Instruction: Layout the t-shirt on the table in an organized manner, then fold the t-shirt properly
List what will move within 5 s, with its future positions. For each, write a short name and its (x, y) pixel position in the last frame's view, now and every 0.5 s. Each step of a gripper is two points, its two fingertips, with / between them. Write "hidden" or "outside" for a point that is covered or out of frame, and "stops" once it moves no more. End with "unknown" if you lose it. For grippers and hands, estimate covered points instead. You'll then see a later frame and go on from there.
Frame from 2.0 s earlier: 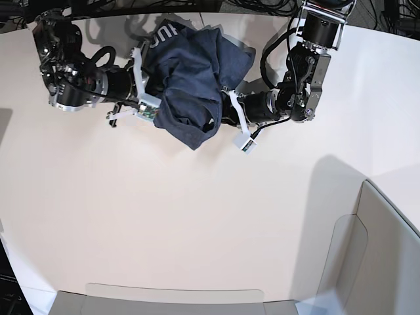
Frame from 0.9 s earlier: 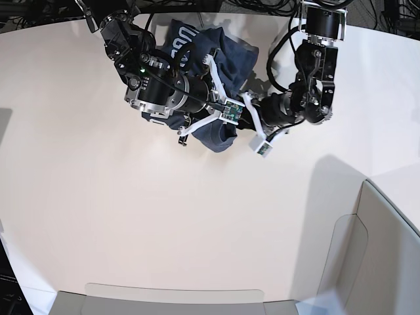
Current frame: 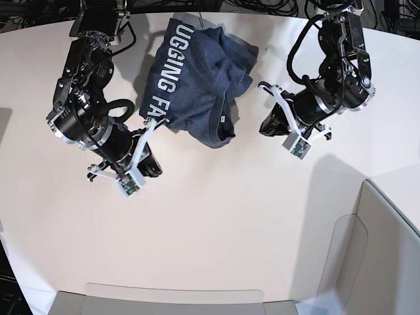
navy t-shirt with white lettering: (199, 83) (199, 83) (199, 81) (198, 81) (198, 81) (197, 80) (191, 82) (188, 88) stops
robot's left gripper: (261, 132)/(261, 131) (195, 96)/(195, 95) (231, 65)/(231, 65) (248, 61)/(247, 61) (264, 48)/(264, 47) (250, 56)/(249, 56) (239, 95)/(238, 95) (228, 122)/(227, 122) (238, 131)/(238, 131) (212, 105)/(212, 104) (206, 112)/(206, 111)
robot's right gripper: (157, 166)/(157, 166) (160, 144)/(160, 144) (190, 115)/(190, 115) (180, 119)/(180, 119) (137, 147)/(136, 147) (151, 122)/(150, 123) (139, 81)/(139, 81) (140, 80)/(140, 81) (154, 108)/(153, 109) (175, 87)/(175, 88) (174, 70)/(173, 70)

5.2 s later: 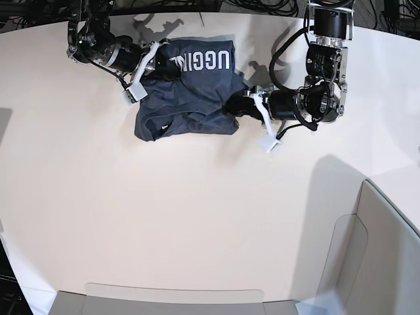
navy t-shirt with white lettering: (188, 89) (190, 89) (189, 90) (189, 90) (189, 90) (190, 91) (190, 92) (191, 92) (191, 93) (191, 94) (190, 97)
robot's left gripper: (225, 111)/(225, 111) (245, 118)/(245, 118) (221, 115)/(221, 115) (198, 95)/(198, 95) (177, 93)/(176, 93) (189, 104)/(189, 104) (221, 119)/(221, 118) (221, 119)/(221, 119) (238, 141)/(238, 141) (222, 83)/(222, 83) (244, 74)/(244, 74)
robot's right gripper: (175, 70)/(175, 71) (175, 72)/(175, 72) (176, 73)/(176, 73) (176, 73)/(176, 73) (176, 73)/(176, 73) (178, 74)/(178, 74) (178, 73)/(178, 74) (166, 87)/(166, 87) (173, 129)/(172, 129) (181, 122)/(181, 122) (178, 129)/(178, 129)

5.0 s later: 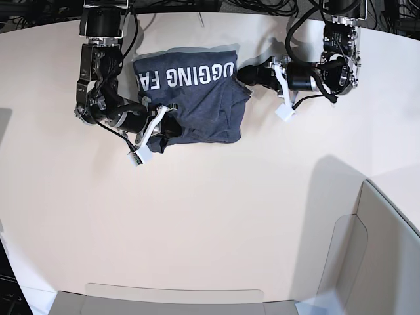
navy t-shirt with white lettering: (190, 97) (190, 97) (190, 97) (136, 101) (81, 105) (39, 110) (26, 111) stops
robot's left gripper: (244, 74)/(244, 74) (269, 88)/(269, 88) (341, 116)/(341, 116) (346, 96)/(345, 96) (345, 94)/(344, 94) (322, 82)/(321, 82) (320, 79)/(319, 79) (320, 79)/(320, 78) (328, 91)/(327, 90) (343, 69)/(343, 69) (364, 53)/(364, 53)
robot's right gripper: (178, 129)/(178, 129) (151, 165)/(151, 165) (208, 122)/(207, 123) (182, 101)/(181, 101) (93, 103)/(93, 103) (27, 112)/(27, 113) (26, 114)/(25, 114) (14, 134)/(14, 135) (53, 150)/(53, 150) (110, 83)/(109, 83) (129, 36)/(129, 36)

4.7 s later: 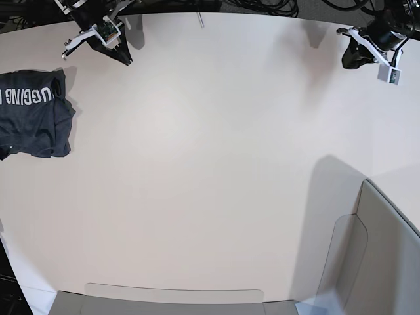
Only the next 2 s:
robot's left gripper: (346, 65)/(346, 65) (371, 24)/(371, 24) outside outside outside
robot's right gripper: (123, 63)/(123, 64) (130, 19)/(130, 19) outside outside (157, 6)/(157, 6)

